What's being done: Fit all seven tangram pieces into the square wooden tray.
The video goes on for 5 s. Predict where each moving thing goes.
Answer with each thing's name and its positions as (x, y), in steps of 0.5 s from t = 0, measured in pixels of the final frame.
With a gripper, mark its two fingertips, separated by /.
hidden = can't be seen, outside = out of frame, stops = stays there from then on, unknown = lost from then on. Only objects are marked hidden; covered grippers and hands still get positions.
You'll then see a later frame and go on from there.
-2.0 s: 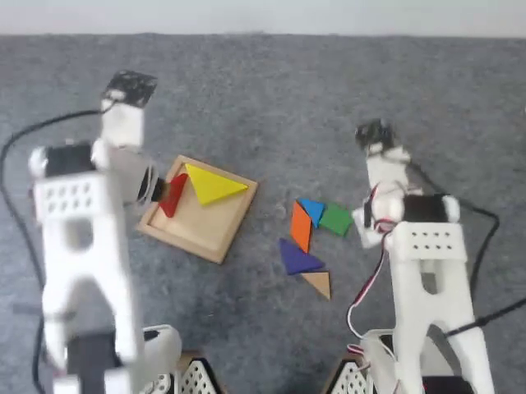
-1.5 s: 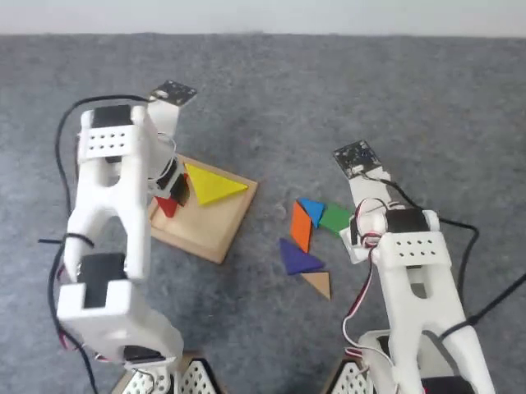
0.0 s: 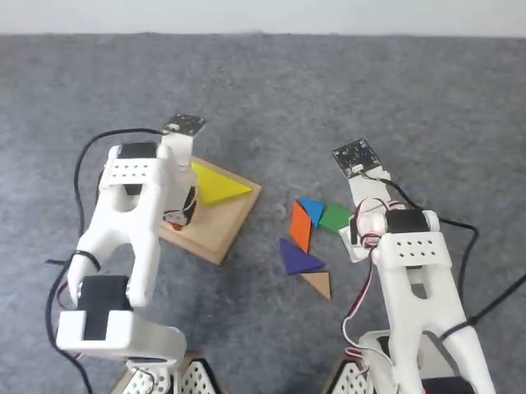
large red triangle: (183, 205) (195, 203) (207, 201) (211, 193) (185, 161) (164, 165) (205, 222) (204, 222) (204, 222) (204, 222) (208, 218)
left gripper: (176, 203)/(187, 208) (187, 202)/(199, 206) (198, 201)/(211, 205) (202, 196)/(215, 198) (176, 174)/(189, 172) (156, 177)/(170, 171) (150, 190)/(173, 177) (146, 207)/(167, 204) (147, 197)/(167, 199) (156, 193)/(174, 197) (163, 190)/(177, 195)
right gripper: (360, 241)/(372, 236) (359, 243)/(371, 238) (357, 245)/(369, 240) (356, 246)/(368, 242) (356, 247)/(368, 243) (356, 248)/(368, 243) (356, 248)/(368, 243) (356, 250)/(368, 245) (305, 240)/(318, 234) (261, 216)/(277, 215) (240, 205)/(256, 206)

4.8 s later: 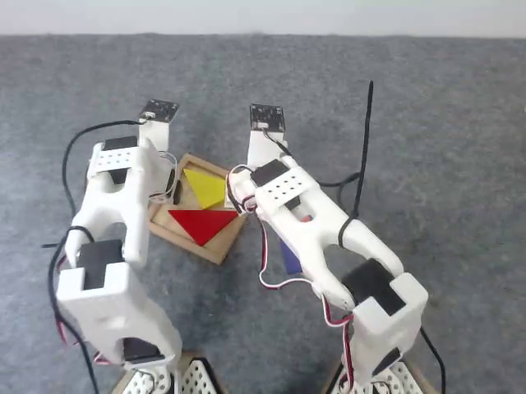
square wooden tray: (203, 208) (205, 198) (205, 206) (209, 217) (213, 229) (217, 238) (217, 237) (216, 237) (214, 232) (212, 211) (212, 211)
large red triangle: (204, 222) (215, 210) (217, 218) (219, 230) (222, 242) (223, 252) (220, 254) (216, 256) (210, 251) (209, 221) (209, 221)
large yellow triangle: (212, 188) (210, 176) (210, 182) (217, 194) (224, 205) (229, 214) (228, 213) (227, 212) (225, 207) (224, 185) (224, 185)
left gripper: (162, 192)/(178, 197) (164, 187)/(177, 191) (163, 195)/(175, 198) (157, 207)/(169, 210) (150, 220)/(164, 223) (142, 233)/(156, 234) (126, 242)/(140, 240) (120, 246)/(134, 242) stops
right gripper: (242, 203)/(260, 204) (238, 209)/(251, 209) (241, 210)/(255, 209) (236, 229)/(249, 225) (231, 248)/(244, 242) (226, 262)/(237, 254) (215, 260)/(226, 250) (212, 258)/(222, 248) (215, 258)/(225, 249) (220, 250)/(231, 242) (217, 237)/(228, 228)

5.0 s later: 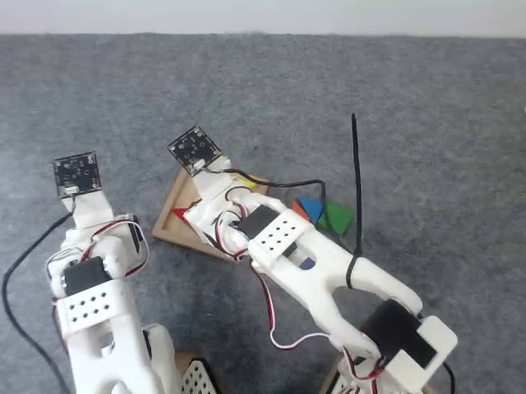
square wooden tray: (212, 211) (212, 210) (214, 209) (220, 216) (224, 218) stops
large red triangle: (209, 221) (209, 220) (211, 221) (222, 229) stops
left gripper: (122, 248)/(136, 244) (139, 239)/(154, 236) (160, 225)/(176, 225) (173, 209)/(189, 210) (177, 209)/(193, 209) (181, 209)/(196, 209) (190, 210)/(205, 210) (185, 206)/(207, 207) (185, 204)/(209, 206) (182, 205)/(206, 206) (180, 203)/(203, 205)
right gripper: (217, 237)/(228, 228) (228, 236)/(240, 229) (240, 235)/(252, 228) (254, 231)/(266, 226) (255, 243)/(267, 237) (256, 255)/(269, 248) (259, 258)/(272, 251) (256, 253)/(269, 247) (255, 252)/(267, 245) (256, 266)/(268, 258) (245, 268)/(256, 260)

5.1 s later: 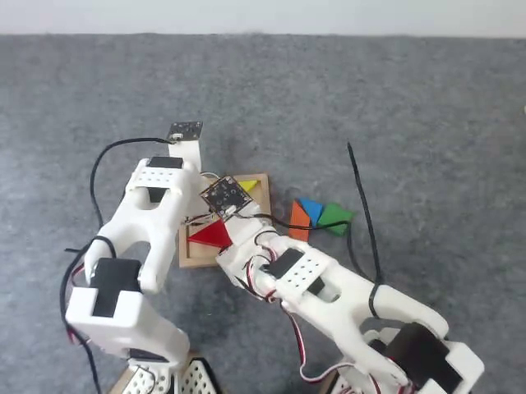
square wooden tray: (226, 220) (226, 220) (225, 220) (223, 222) (221, 223) (217, 221) stops
large red triangle: (224, 231) (224, 231) (224, 231) (221, 233) (219, 235) (215, 232) stops
large yellow triangle: (224, 195) (224, 195) (224, 195) (222, 196) (219, 197) (214, 194) stops
left gripper: (180, 203)/(202, 204) (179, 201)/(201, 203) (179, 202)/(200, 204) (177, 203)/(196, 204) (174, 204)/(192, 204) (177, 203)/(195, 206) (178, 203)/(196, 207) (154, 206)/(173, 205) (135, 201)/(155, 197) (139, 185)/(160, 179) (164, 177)/(184, 172)
right gripper: (242, 268)/(254, 260) (238, 260)/(251, 252) (243, 263)/(256, 257) (240, 265)/(251, 257) (236, 266)/(247, 258) (232, 253)/(243, 244) (229, 243)/(241, 235) (230, 250)/(242, 242) (225, 255)/(236, 247) (220, 254)/(231, 245) (227, 248)/(239, 240)

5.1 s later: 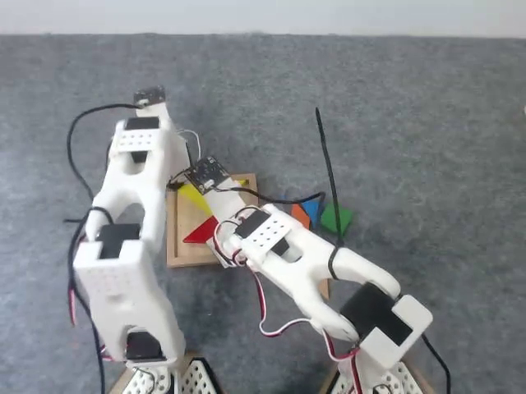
square wooden tray: (213, 220) (213, 220) (207, 220) (192, 221) (193, 222) (193, 223) (193, 223) (193, 223) (193, 223) (190, 219) (187, 216)
large red triangle: (217, 230) (217, 230) (210, 228) (196, 216) (192, 219) (195, 218) (195, 218) (195, 218) (195, 218) (191, 213) (186, 208)
large yellow triangle: (210, 194) (210, 194) (205, 194) (184, 195) (186, 197) (186, 197) (186, 197) (186, 197) (187, 197) (187, 194) (186, 191)
left gripper: (169, 179)/(189, 173) (181, 168)/(200, 161) (178, 175)/(196, 168) (177, 175)/(195, 170) (179, 176)/(197, 172) (172, 166)/(190, 162) (144, 180)/(164, 180) (151, 247)/(172, 258) (167, 223)/(195, 245) (179, 208)/(198, 225) (181, 201)/(188, 213)
right gripper: (228, 248)/(239, 240) (228, 248)/(239, 240) (225, 246)/(237, 238) (207, 228)/(219, 218) (189, 215)/(201, 204) (234, 212)/(246, 200) (257, 237)/(268, 226) (259, 241)/(270, 231) (269, 252)/(280, 242) (273, 257)/(284, 248) (275, 256)/(287, 247)

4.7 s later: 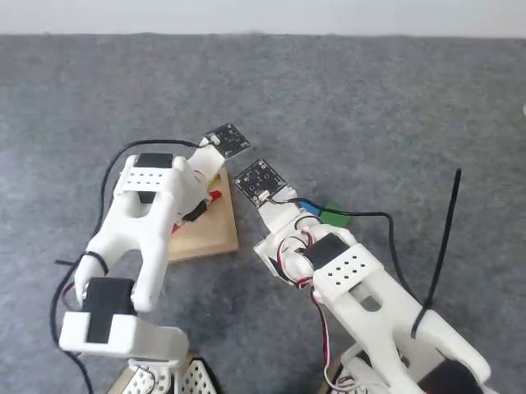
large red triangle: (189, 209) (183, 207) (178, 204) (174, 205) (177, 221) (178, 230) stops
left gripper: (183, 204)/(194, 215) (180, 200)/(184, 212) (176, 196)/(174, 209) (173, 196)/(166, 209) (173, 209)/(164, 222) (171, 205)/(165, 225) (158, 182)/(162, 210) (109, 190)/(123, 209) (87, 230)/(107, 240) (114, 244)/(133, 250) (152, 233)/(172, 240)
right gripper: (273, 257)/(284, 248) (277, 255)/(288, 246) (281, 253)/(293, 244) (284, 252)/(296, 243) (284, 252)/(296, 243) (284, 252)/(296, 243) (285, 250)/(296, 241) (283, 249)/(295, 241) (299, 238)/(311, 231) (313, 226)/(327, 222) (319, 220)/(333, 218)

